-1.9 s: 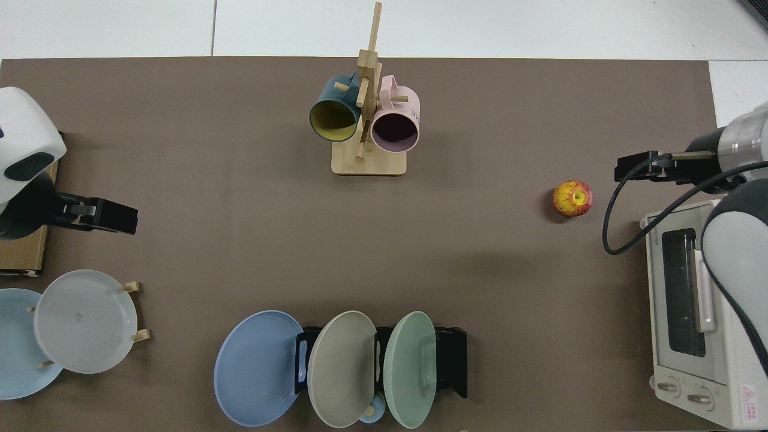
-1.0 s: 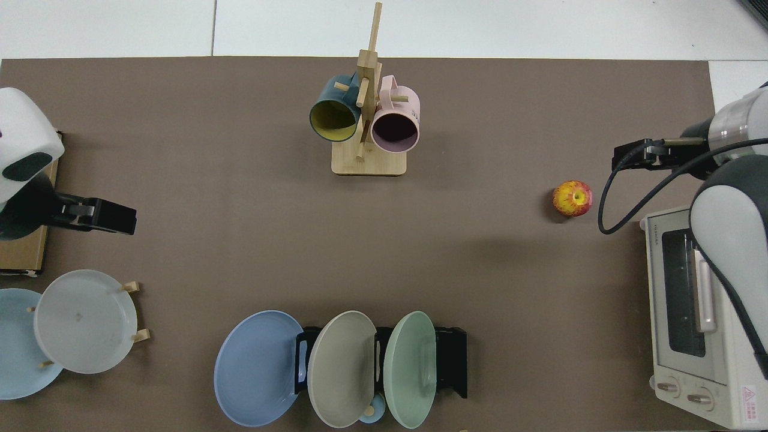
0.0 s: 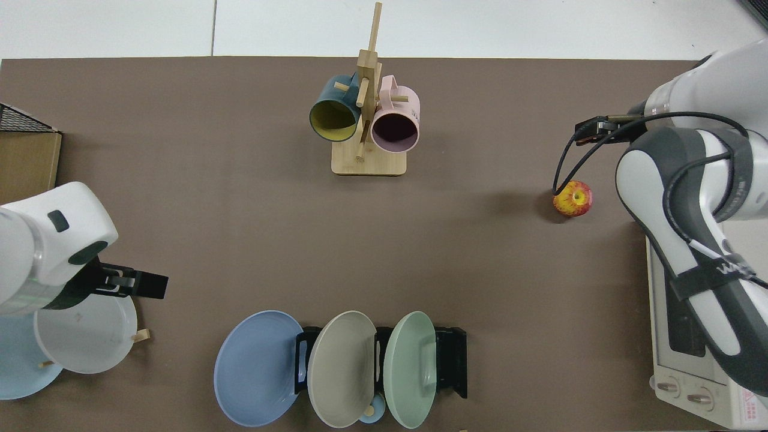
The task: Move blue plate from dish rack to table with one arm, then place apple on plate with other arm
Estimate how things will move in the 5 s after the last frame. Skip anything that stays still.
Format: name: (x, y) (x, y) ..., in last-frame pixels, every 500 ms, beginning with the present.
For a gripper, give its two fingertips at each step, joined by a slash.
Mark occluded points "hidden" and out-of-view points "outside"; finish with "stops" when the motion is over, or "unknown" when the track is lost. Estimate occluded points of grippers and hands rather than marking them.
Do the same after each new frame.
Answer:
blue plate: (260, 368) (260, 368) (260, 368) (260, 369) (256, 364) (233, 335) (225, 284) (269, 238) (320, 231) (341, 234) (350, 236)
red-yellow apple: (572, 198) (572, 198) hidden hidden hidden hidden (575, 190) (581, 183) (584, 180) (582, 181) (570, 183)
robot's left gripper: (157, 287)/(91, 279) (207, 326)/(149, 317) (238, 354)/(190, 347) (230, 366)/(219, 364) (223, 365)/(218, 364) (192, 336)/(187, 335) (161, 289)/(156, 289) (230, 238)/(226, 238) (281, 237)/(278, 237) (303, 235)/(299, 235) (316, 232)/(291, 235)
robot's right gripper: (632, 143)/(582, 140) (605, 155)/(560, 153) (592, 176)/(550, 175) (587, 188)/(546, 188) (585, 196)/(544, 196) (580, 200)/(547, 200) (588, 188)/(553, 188) (599, 175)/(560, 176) (603, 173)/(563, 174) (601, 174)/(562, 174) (591, 177)/(552, 177)

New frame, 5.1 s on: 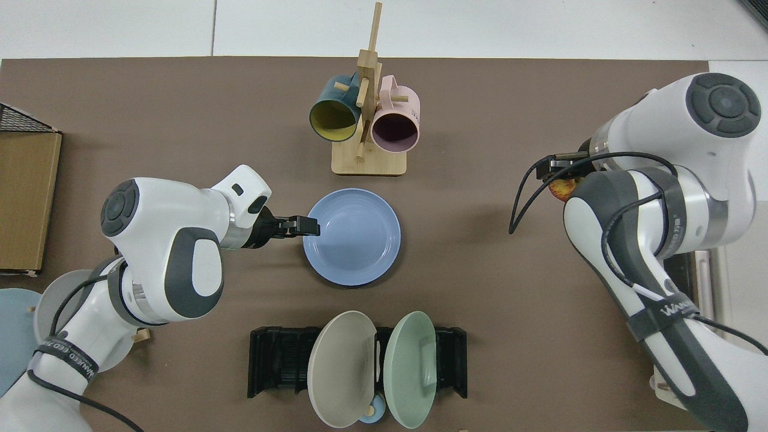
red-yellow apple: (568, 184) (525, 192) (466, 208) (425, 220) hidden hidden hidden (348, 248) stops
robot's left gripper: (318, 231)/(288, 234) (272, 223)/(229, 221) (210, 235)/(164, 229) (192, 224)/(128, 215) (188, 223)/(124, 215) (181, 221)/(115, 213) (178, 222)/(112, 212) (168, 223)/(102, 215) (150, 220)/(83, 216) stops
robot's right gripper: (587, 178)/(548, 177) (543, 187)/(505, 186) (482, 204)/(445, 202) (434, 216)/(398, 211) (401, 234)/(366, 227) (373, 241)/(339, 232) (369, 251)/(332, 239) (390, 234)/(348, 216) (474, 186)/(426, 176) (588, 156)/(537, 159) (666, 145)/(611, 150)

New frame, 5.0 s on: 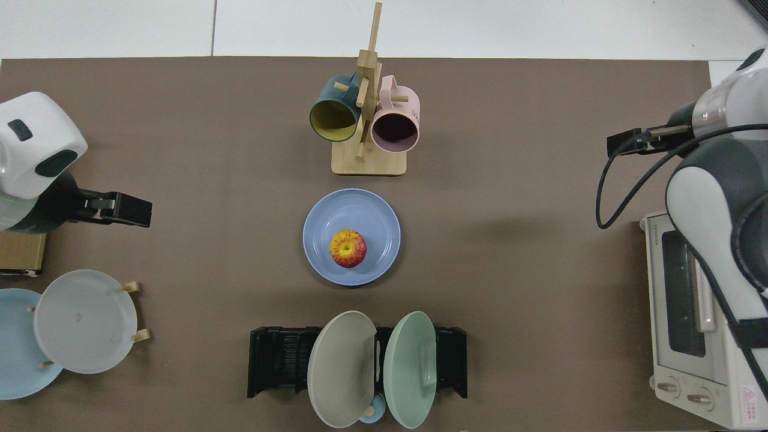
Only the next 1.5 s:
robot's right gripper: (668, 146)/(613, 151) (695, 153)/(637, 161) (701, 151)/(642, 159) (707, 170)/(647, 178)

